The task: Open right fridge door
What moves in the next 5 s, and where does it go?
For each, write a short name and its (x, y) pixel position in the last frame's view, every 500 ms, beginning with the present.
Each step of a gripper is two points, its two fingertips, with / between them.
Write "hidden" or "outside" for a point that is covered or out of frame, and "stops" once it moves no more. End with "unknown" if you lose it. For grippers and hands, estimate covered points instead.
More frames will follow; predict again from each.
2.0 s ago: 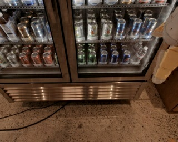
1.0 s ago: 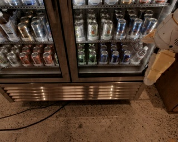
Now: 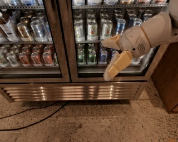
robot gripper: (102, 43)/(106, 79) (111, 37)/(115, 73) (117, 32)/(120, 68) (115, 32)/(118, 67) (108, 31)/(110, 65) (100, 30)/(101, 66) (93, 29)/(92, 66) (93, 29)/(90, 67) (94, 29)/(88, 67) (99, 28)/(85, 66) (99, 30)/(84, 66)

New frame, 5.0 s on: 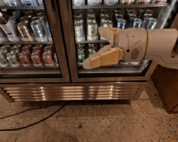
steel-framed glass fridge door: (115, 38) (119, 40) (124, 42) (127, 45) (127, 48) (127, 53) (139, 60) (139, 63) (139, 63) (139, 64) (138, 60)
robot gripper: (99, 30)/(84, 66) (98, 28)/(82, 65) (98, 27)/(81, 63) (98, 26)/(80, 63) (98, 26)/(80, 63) (98, 26)/(79, 63) (102, 27)/(81, 61) (99, 29)/(81, 61) (99, 29)/(80, 57) (96, 30)/(84, 44) (100, 30)/(94, 34)

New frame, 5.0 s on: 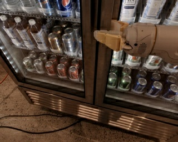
steel-framed glass fridge door: (138, 60) (138, 60) (138, 60) (141, 63) (143, 64) (142, 64) (142, 64) (140, 60) (138, 59) (137, 56) (136, 53)
robot gripper: (100, 30)/(94, 34) (100, 31)/(95, 34) (100, 31)/(95, 34) (105, 26)/(93, 51) (107, 25)/(91, 54) (106, 25)/(90, 47) (103, 26)/(94, 36) (103, 26)/(94, 34) (97, 30)/(94, 35) (97, 30)/(95, 35) (98, 30)/(95, 34)

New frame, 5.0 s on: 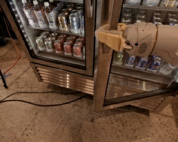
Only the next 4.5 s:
steel-framed glass fridge door: (136, 53) (110, 49) (73, 53) (73, 53) (74, 53) (74, 53) (74, 53) (77, 54) (108, 54) (138, 54)
robot gripper: (98, 30)/(95, 34) (93, 36)/(88, 42) (92, 36)/(90, 40) (92, 36)/(90, 39) (91, 47)/(89, 50) (89, 61)/(87, 64) (86, 72)/(85, 75) (85, 85)/(83, 89) (78, 110)/(77, 113) (74, 126)/(73, 130)

